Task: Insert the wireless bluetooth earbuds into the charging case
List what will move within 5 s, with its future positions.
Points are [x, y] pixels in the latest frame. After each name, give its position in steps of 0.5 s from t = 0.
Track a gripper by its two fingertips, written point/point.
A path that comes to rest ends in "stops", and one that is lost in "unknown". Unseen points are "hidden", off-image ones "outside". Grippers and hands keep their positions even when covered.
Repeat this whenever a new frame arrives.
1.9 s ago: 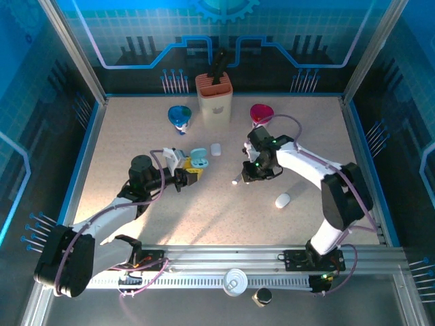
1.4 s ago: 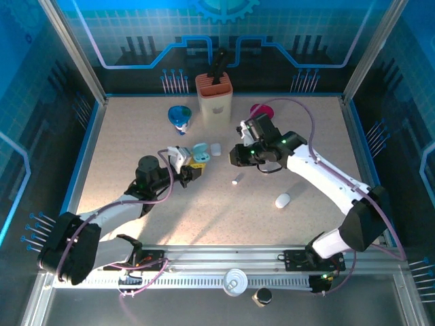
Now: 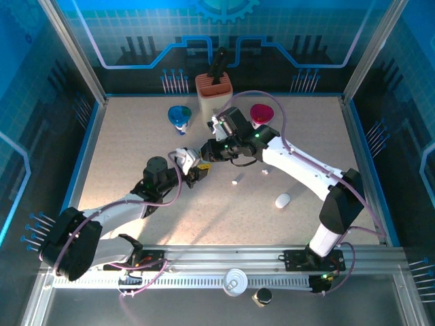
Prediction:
light blue charging case: [205, 156] [203, 154] [207, 159] [208, 161] [208, 157] [208, 152] [213, 152] [222, 155] [231, 158] [234, 158] [238, 159]
robot's left gripper: [205, 157]/[210, 163] [204, 156]/[209, 161] [207, 160]/[211, 167] [207, 163]/[211, 169] [208, 157]/[212, 163] [208, 153]/[212, 159] [207, 148]/[212, 154] [205, 146]/[215, 159] [204, 160]/[216, 182] [204, 165]/[215, 186] [211, 165]/[222, 184]
robot's right gripper: [203, 157]/[206, 156] [200, 156]/[209, 155] [216, 142]/[223, 142] [213, 150]/[221, 150] [216, 151]/[229, 153] [208, 147]/[216, 155] [207, 144]/[210, 150] [210, 146]/[212, 149] [233, 153]/[236, 155] [233, 155]/[237, 158] [239, 149]/[254, 154]

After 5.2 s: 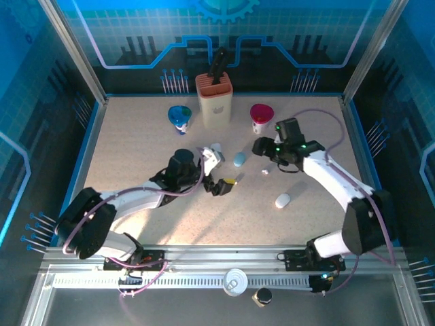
white oval charging case: [283, 200] [283, 200] [283, 200] hidden hidden hidden hidden [250, 170] [250, 174] stops
robot's left gripper: [224, 162]/[235, 181] [261, 170]/[275, 186] [276, 183]/[293, 199] [273, 193]/[286, 206] [274, 196]/[284, 207] [277, 198]/[282, 204] [260, 172]/[264, 178] [250, 168]/[250, 176] [249, 175]/[249, 183] stops
robot's right gripper: [256, 149]/[273, 155] [303, 173]/[317, 187] [317, 175]/[326, 191] [318, 176]/[326, 192] [317, 175]/[325, 191] [316, 175]/[324, 190] [306, 172]/[313, 186] [273, 173]/[281, 183] [252, 169]/[260, 177] [252, 171]/[257, 176] [252, 173]/[254, 175]

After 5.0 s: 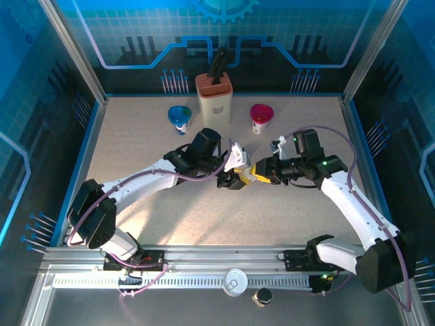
white oval charging case: [249, 175] [249, 162] [249, 147] [249, 140] [250, 139] [250, 139] [251, 139] [251, 139] [251, 140] [250, 143] [247, 148]
robot's left gripper: [249, 172]/[249, 182] [245, 152]/[251, 171] [243, 143]/[249, 161] [246, 136]/[251, 153] [251, 136]/[254, 149] [251, 135]/[255, 149] [252, 136]/[254, 147] [252, 137]/[255, 148] [253, 138]/[255, 147] [252, 140]/[254, 148] [245, 148]/[248, 156]
robot's right gripper: [252, 173]/[254, 175] [256, 160]/[257, 163] [256, 145]/[256, 148] [257, 139]/[256, 142] [258, 137]/[257, 140] [258, 138]/[257, 142] [259, 138]/[257, 142] [259, 138]/[258, 141] [259, 138]/[257, 142] [264, 133]/[260, 146] [272, 136]/[278, 138]

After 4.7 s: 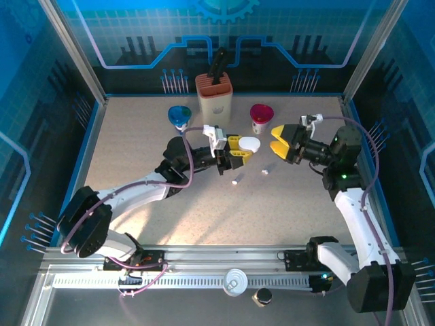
white oval charging case: [249, 145] [245, 151] [245, 150] [245, 149] [243, 150] [241, 150] [231, 149] [216, 144] [202, 139] [196, 137] [175, 132]
robot's left gripper: [249, 143]/[251, 151] [245, 150]/[247, 158] [245, 151]/[247, 158] [244, 151]/[246, 158] [243, 153]/[245, 160] [240, 153]/[242, 161] [234, 154]/[236, 161] [212, 146]/[216, 152] [202, 144]/[207, 149] [196, 142]/[201, 147] [175, 138]/[181, 141]
robot's right gripper: [273, 132]/[271, 143] [263, 147]/[275, 139] [248, 159]/[263, 140] [250, 152]/[268, 135] [251, 144]/[269, 132] [269, 140]/[287, 133] [255, 163]/[268, 166] [231, 173]/[244, 173] [225, 178]/[237, 178] [228, 181]/[239, 180] [231, 178]/[245, 173]

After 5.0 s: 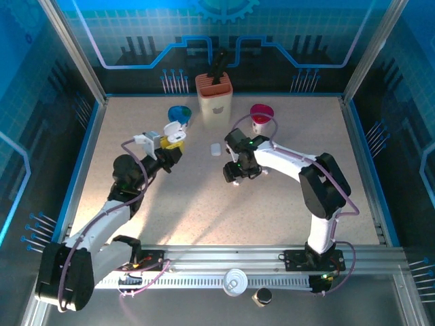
white oval charging case: [175, 132] [171, 133] [166, 134] [164, 135] [169, 138] [189, 147] [204, 153] [211, 155] [218, 158] [220, 156] [220, 153]
white earbud: [235, 183] [235, 183] [235, 183] hidden hidden hidden hidden hidden [224, 162] [223, 161] [222, 159]
robot's left gripper: [176, 138]/[182, 142] [164, 135]/[170, 138] [165, 140]/[171, 143] [165, 140]/[171, 143] [167, 141]/[173, 144] [189, 152]/[194, 158] [210, 157]/[213, 164] [218, 162]/[220, 169] [220, 161]/[221, 169] [220, 160]/[222, 167] [221, 157]/[223, 164]
robot's right gripper: [231, 178]/[245, 173] [231, 181]/[240, 176] [232, 182]/[238, 178] [234, 182]/[238, 180] [234, 182]/[237, 180] [242, 170]/[245, 169] [243, 161]/[245, 161] [230, 156]/[232, 156] [225, 159]/[226, 158] stops

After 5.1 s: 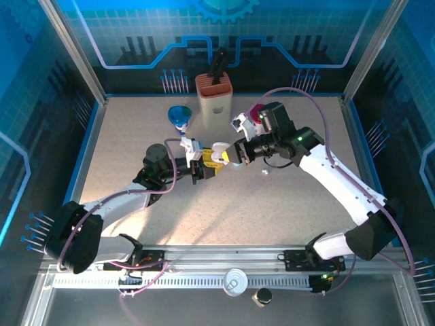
robot's right gripper: [225, 156]/[226, 155] [225, 156]/[228, 154] [229, 155]/[237, 151] [258, 157]/[268, 159] [266, 164]/[276, 168] [265, 164]/[276, 169] [261, 168]/[270, 172] [254, 171]/[263, 174] [251, 169]/[260, 172] [251, 161]/[261, 164] [251, 167]/[260, 169]

